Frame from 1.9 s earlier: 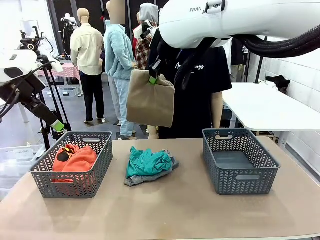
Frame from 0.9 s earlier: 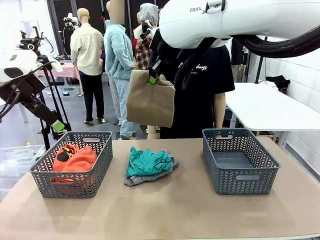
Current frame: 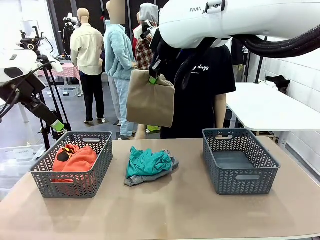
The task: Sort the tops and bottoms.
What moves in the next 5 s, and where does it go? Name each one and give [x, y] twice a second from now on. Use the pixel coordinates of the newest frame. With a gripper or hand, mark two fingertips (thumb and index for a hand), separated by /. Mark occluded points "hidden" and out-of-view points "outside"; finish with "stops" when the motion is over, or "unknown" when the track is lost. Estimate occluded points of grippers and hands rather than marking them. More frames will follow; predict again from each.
beige folded garment: [150, 98] [150, 98] [150, 98] [150, 98] [150, 98] [150, 98] [149, 98] [103, 98] [93, 108] [83, 118] [74, 129]
hand on the left: [142, 143]/[137, 147] [101, 125]/[97, 125] [83, 106]/[80, 110] [87, 112]/[84, 122] [86, 113]/[83, 124] [82, 113]/[80, 124] [82, 110]/[78, 121] [79, 107]/[76, 117] [104, 118]/[101, 126] [129, 129]/[125, 134] [147, 139]/[143, 143]
robot's left gripper: [60, 128]/[48, 117] [60, 128]/[48, 117] [60, 128]/[48, 117] [60, 128]/[48, 117] [60, 128]/[48, 117] [41, 121]/[30, 109] [3, 121]/outside stops
robot's right gripper: [155, 80]/[152, 82] [155, 80]/[152, 82] [155, 80]/[152, 82] [155, 80]/[152, 82] [155, 80]/[152, 82] [155, 80]/[152, 82] [151, 80]/[149, 82] [108, 80]/[106, 82] [110, 77]/[108, 79] [99, 90]/[97, 92] [77, 109]/[75, 111]

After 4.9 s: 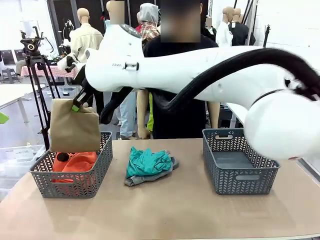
beige folded garment: [75, 126] [72, 141] [73, 152] [73, 155] stops
hand on the left: [149, 137]/[145, 141] [141, 144]/[137, 148] stops
hand on the right: [211, 141]/[214, 146] [205, 142]/[208, 147] [202, 142]/[205, 147] [200, 142]/[203, 147] stops
robot's right gripper: [80, 107]/[77, 109] [78, 123]/[75, 125] [85, 141]/[83, 143] [85, 142]/[83, 143] [86, 122]/[78, 128] [91, 117]/[78, 125] [91, 117]/[78, 125] [91, 117]/[78, 125] [91, 117]/[78, 125] [91, 117]/[78, 125] [92, 116]/[81, 124]

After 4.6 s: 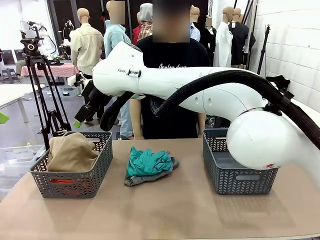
hand on the left: [142, 144]/[138, 149] [142, 144]/[138, 149] [142, 144]/[138, 149] [142, 144]/[138, 149] [143, 144]/[139, 149] [144, 144]/[140, 149] [147, 144]/[143, 148] [151, 143]/[147, 147] [153, 142]/[149, 146] [155, 141]/[151, 146] [156, 141]/[152, 146]
hand on the right: [198, 142]/[201, 148] [198, 142]/[201, 148] [198, 142]/[201, 148] [197, 142]/[200, 148] [197, 142]/[200, 148] [198, 142]/[201, 148] [201, 142]/[204, 147] [206, 141]/[209, 147] [209, 141]/[212, 146] [211, 141]/[214, 146] [212, 141]/[215, 146]
robot's left gripper: [5, 121]/outside [5, 121]/outside [5, 121]/outside [6, 121]/outside [6, 121]/outside [6, 121]/outside [6, 121]/outside [65, 136]/[58, 120] [112, 143]/[104, 126] [113, 140]/[104, 123] [144, 149]/[132, 133]
robot's right gripper: [91, 117]/[78, 125] [95, 112]/[84, 120] [134, 116]/[123, 123] [166, 132]/[153, 139] [166, 132]/[154, 139] [211, 112]/[198, 117] [219, 123]/[205, 128] stops

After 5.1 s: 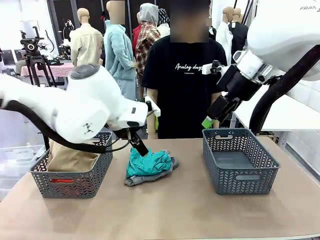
teal garment: [148, 163] [148, 163] [148, 163] [148, 163] [148, 164] [148, 164] [148, 164] [146, 159] [142, 150] [130, 127] [129, 122]
robot's left gripper: [145, 153]/[134, 138] [153, 150]/[141, 136] [154, 149]/[141, 136] [158, 156]/[144, 146] [161, 165]/[147, 155] [160, 167]/[147, 156] [158, 167]/[151, 161] [155, 164]/[153, 163] [144, 141]/[143, 140] [131, 101]/[130, 100] [130, 99]/[129, 98]

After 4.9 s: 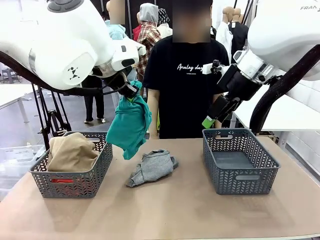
teal garment: [129, 122] [129, 122] [129, 122] [129, 122] [129, 122] [129, 122] [129, 122] [129, 122] [129, 122] [112, 111] [73, 115]
hand on the left: [158, 141]/[154, 145] [157, 141]/[153, 145] [156, 141]/[152, 145] [151, 140]/[147, 144] [135, 135]/[130, 138] [83, 113]/[79, 113] [84, 98]/[81, 107] [84, 103]/[81, 113] [83, 106]/[81, 117] [84, 105]/[81, 115] [86, 102]/[83, 110]
robot's left gripper: [131, 98]/[129, 97] [131, 99]/[129, 98] [131, 99]/[129, 98] [131, 99]/[129, 98] [131, 99]/[129, 98] [131, 99]/[129, 98] [131, 99]/[129, 98] [131, 99]/[129, 98] [131, 99]/[129, 98] [111, 83]/[109, 82] [70, 88]/[68, 87]

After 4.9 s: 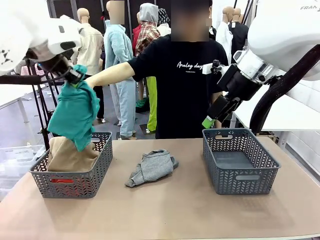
teal garment: [74, 109] [69, 135] [69, 134] [73, 150] [73, 160] stops
hand on the left: [82, 103]/[79, 112] [99, 99]/[97, 103] [148, 139]/[143, 143] [144, 142]/[140, 146] [142, 144]/[138, 148] stops
hand on the right: [215, 141]/[218, 146] [214, 141]/[218, 146] [213, 141]/[215, 146] [209, 141]/[212, 146] [205, 141]/[208, 147] [202, 142]/[205, 147] [200, 142]/[203, 148] stops
robot's left gripper: [75, 84]/[73, 83] [69, 112]/[67, 111] [69, 110]/[67, 109] [71, 131]/[69, 130] [72, 157]/[71, 157] [73, 155]/[71, 154] [74, 149]/[63, 146] [80, 139]/[59, 134] [80, 141]/[60, 137] stops

